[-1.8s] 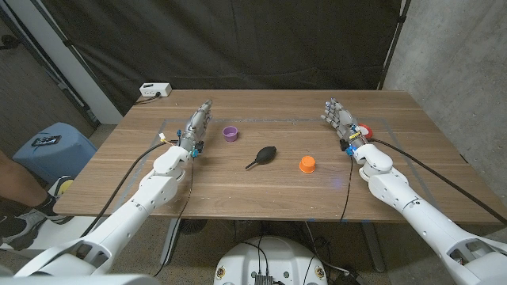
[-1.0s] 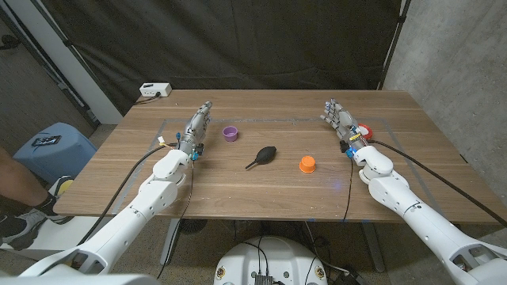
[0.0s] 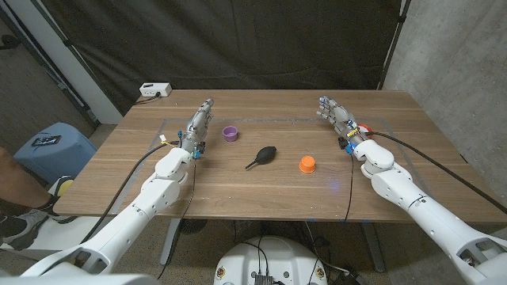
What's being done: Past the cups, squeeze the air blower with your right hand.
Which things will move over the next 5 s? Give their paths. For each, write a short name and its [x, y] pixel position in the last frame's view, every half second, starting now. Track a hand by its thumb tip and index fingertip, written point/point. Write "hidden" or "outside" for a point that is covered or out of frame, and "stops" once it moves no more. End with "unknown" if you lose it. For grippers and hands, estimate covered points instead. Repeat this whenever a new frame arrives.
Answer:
right robot hand: [325, 101]/[324, 97] [316, 100]/[314, 96] [307, 97]/[304, 94] [299, 95]/[297, 92] [292, 98]/[291, 92] [288, 102]/[285, 92] [284, 107]/[282, 94] [282, 112]/[279, 97] [279, 118]/[276, 101] [279, 123]/[272, 106] [280, 128]/[270, 111]

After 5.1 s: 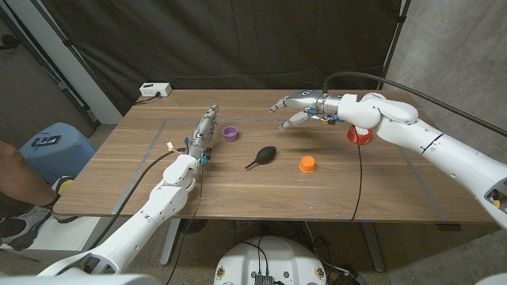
right robot hand: [280, 129]/[269, 112] [276, 136]/[266, 118] [274, 142]/[263, 124] [272, 147]/[259, 131] [271, 152]/[258, 135] [272, 155]/[258, 139] [272, 158]/[258, 144] [273, 161]/[258, 148] stops

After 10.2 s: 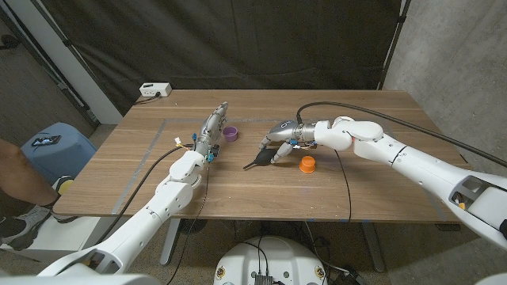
black rubber air blower: [264, 158] [265, 158] [265, 159] [265, 160] [265, 161] [265, 160] [265, 160] [264, 158] [264, 154] [264, 149] [264, 143]
right robot hand: [273, 162]/[261, 150] [273, 164]/[261, 150] [274, 165]/[262, 151] [273, 166]/[262, 152] [273, 167]/[262, 153] [273, 166]/[263, 152] [273, 166]/[263, 151] [272, 164]/[263, 150] [271, 160]/[263, 146] [271, 156]/[264, 140] [271, 150]/[265, 134]

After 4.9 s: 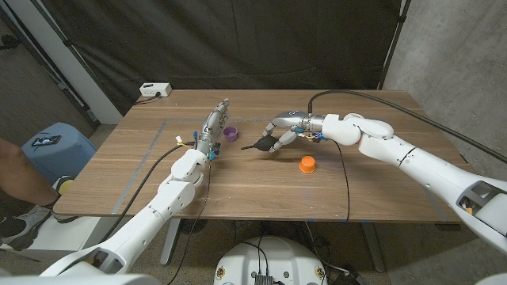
black rubber air blower: [264, 144] [264, 138] [264, 131] [265, 126] [268, 121] [272, 117] [275, 113] [277, 109] [279, 110] stops
right robot hand: [271, 151]/[265, 135] [270, 145]/[265, 129] [270, 138]/[267, 123] [271, 133]/[270, 119] [272, 129]/[273, 116] [275, 124]/[278, 113] [276, 119]/[282, 110] [279, 113]/[284, 107] [281, 113]/[286, 108] [283, 112]/[288, 110] [284, 112]/[289, 111]

